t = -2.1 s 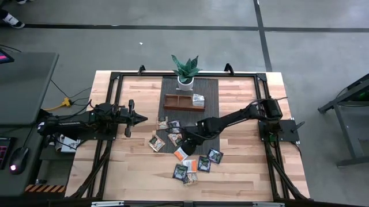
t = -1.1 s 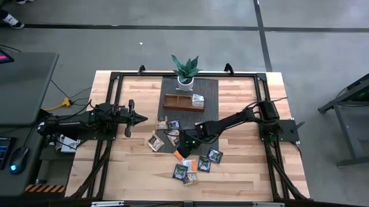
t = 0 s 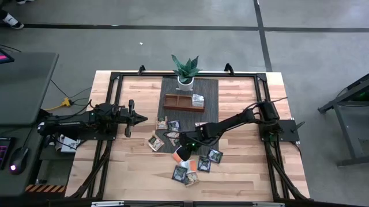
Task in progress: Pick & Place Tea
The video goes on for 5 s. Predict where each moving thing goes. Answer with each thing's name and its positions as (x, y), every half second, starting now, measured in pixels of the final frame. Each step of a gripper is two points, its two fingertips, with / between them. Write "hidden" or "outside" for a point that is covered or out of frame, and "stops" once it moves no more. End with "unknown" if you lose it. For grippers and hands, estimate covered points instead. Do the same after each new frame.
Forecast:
white and orange tea packet: (179, 155) (179, 155) (179, 155) (178, 157) (178, 157) (177, 157) (176, 157) hidden hidden hidden (197, 103)
robot's right gripper: (182, 156)/(187, 150) (182, 156)/(186, 151) (181, 155)/(186, 151) (180, 156)/(184, 152) (182, 154)/(184, 152) (182, 154)/(183, 153) (179, 152)/(179, 152) (185, 139)/(185, 139) (191, 116)/(191, 116) (198, 100)/(198, 100) (200, 100)/(200, 100)

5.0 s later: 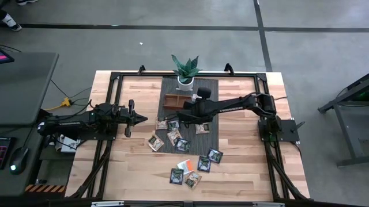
robot's right gripper: (200, 100)/(200, 100) (198, 102)/(198, 102) (198, 105)/(198, 105) (198, 105)/(199, 101) (196, 111)/(198, 104) (192, 135)/(193, 128) (188, 155)/(187, 148) (187, 165)/(185, 158) (185, 167)/(182, 160) stops

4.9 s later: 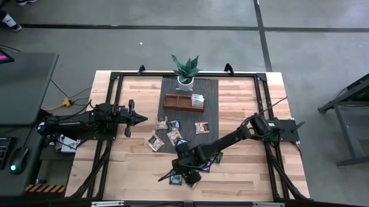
white and orange tea packet: hidden hidden hidden hidden hidden (186, 168) (185, 168) hidden (174, 144) (188, 132) (196, 117)
robot's right gripper: (183, 170)/(180, 163) (181, 168)/(178, 161) (180, 168)/(177, 161) (180, 168)/(177, 161) (179, 170)/(176, 163) (180, 169)/(178, 164) (178, 167)/(178, 166) (175, 157)/(175, 157) (174, 139)/(174, 139) (191, 125)/(191, 125) (199, 111)/(199, 111)

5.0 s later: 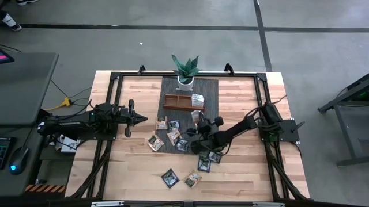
white and orange tea packet: (196, 117) (196, 111) (197, 104) (196, 101) stops
robot's right gripper: (199, 111)/(199, 111) (200, 103)/(200, 103) (200, 98)/(200, 98) (200, 96)/(200, 96) (200, 96)/(200, 96) (200, 98)/(200, 98) (200, 99)/(200, 99) (196, 101)/(201, 100) (192, 102)/(198, 99) stops

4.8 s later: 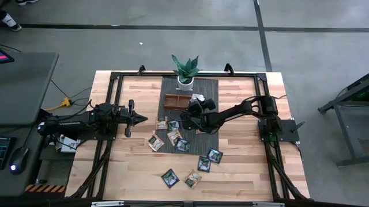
robot's right gripper: (190, 101)/(196, 98) (191, 103)/(199, 99) (195, 104)/(202, 99) (197, 103)/(204, 98) (199, 110)/(206, 104) (206, 124)/(214, 120) (203, 128)/(212, 125) (202, 127)/(210, 125) (202, 128)/(210, 126) (202, 129)/(210, 128) (203, 129)/(208, 128)

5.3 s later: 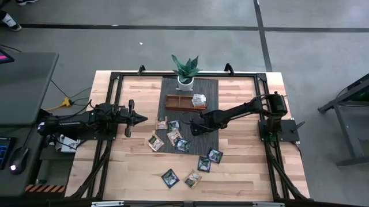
beige tea packet: (202, 128) hidden hidden hidden (172, 110) stops
robot's right gripper: (205, 128)/(207, 127) (204, 125)/(204, 125) (198, 121)/(198, 121) (189, 103)/(189, 103) (184, 96)/(184, 96) (185, 97)/(185, 97) (185, 96)/(185, 96) (186, 97)/(186, 97) (186, 98)/(186, 94) (186, 98)/(185, 94) (182, 103)/(183, 97)

